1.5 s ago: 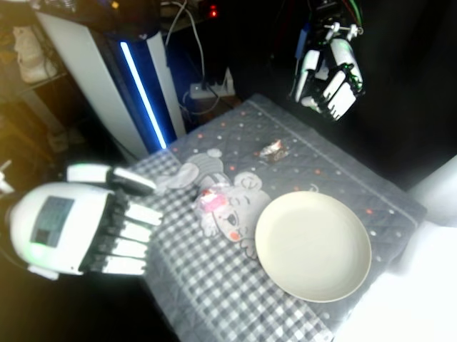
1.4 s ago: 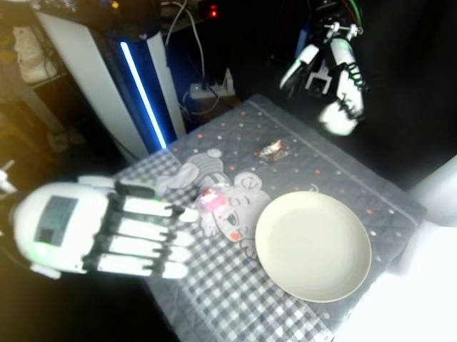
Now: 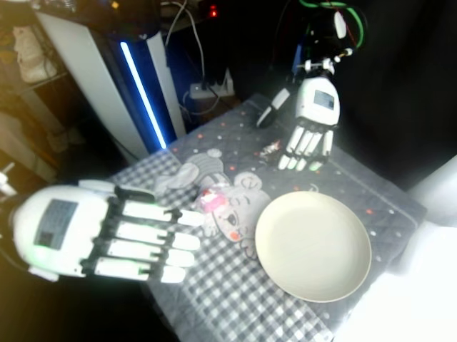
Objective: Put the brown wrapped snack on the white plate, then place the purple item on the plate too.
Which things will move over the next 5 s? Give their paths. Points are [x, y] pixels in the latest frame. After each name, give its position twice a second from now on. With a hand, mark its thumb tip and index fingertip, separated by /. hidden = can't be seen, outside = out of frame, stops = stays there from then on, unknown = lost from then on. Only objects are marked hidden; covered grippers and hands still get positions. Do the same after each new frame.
brown wrapped snack: [273, 151] [279, 141] [284, 130] [290, 146] [297, 200] [303, 217] [306, 220] stops
left robot hand: [154, 197]/[204, 219] [154, 196]/[204, 220] [155, 196]/[204, 221] [156, 196]/[204, 223] [158, 198]/[205, 227] [164, 188]/[213, 210] [176, 179]/[226, 194] [193, 172]/[241, 183] [203, 174]/[243, 183] [210, 179]/[241, 187] [213, 184]/[241, 192]
right robot hand: [258, 125]/[281, 168] [270, 119]/[287, 153] [282, 113]/[294, 138] [290, 126]/[309, 151] [294, 166]/[335, 206] [282, 144]/[321, 183] [272, 122]/[310, 157] [267, 109]/[306, 144] [268, 105]/[307, 139] [270, 103]/[309, 136] [271, 101]/[308, 134]

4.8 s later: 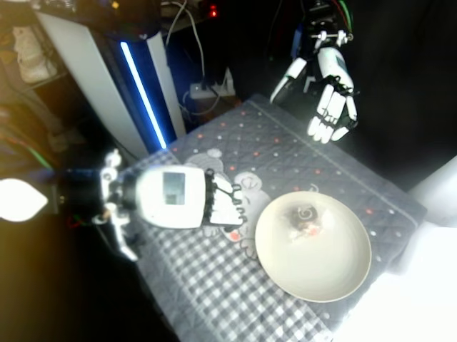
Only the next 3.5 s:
left robot hand: [214, 181]/[240, 188] [212, 187]/[241, 197] [211, 192]/[233, 201] [211, 193]/[230, 201] [248, 207]/[270, 212] [281, 218]/[329, 226] [260, 200]/[335, 210] [209, 153]/[271, 141]
right robot hand: [271, 102]/[310, 134] [270, 101]/[308, 133] [271, 100]/[308, 133] [272, 101]/[309, 133] [271, 105]/[306, 136] [270, 109]/[304, 140] [272, 103]/[308, 132] [277, 85]/[320, 103]

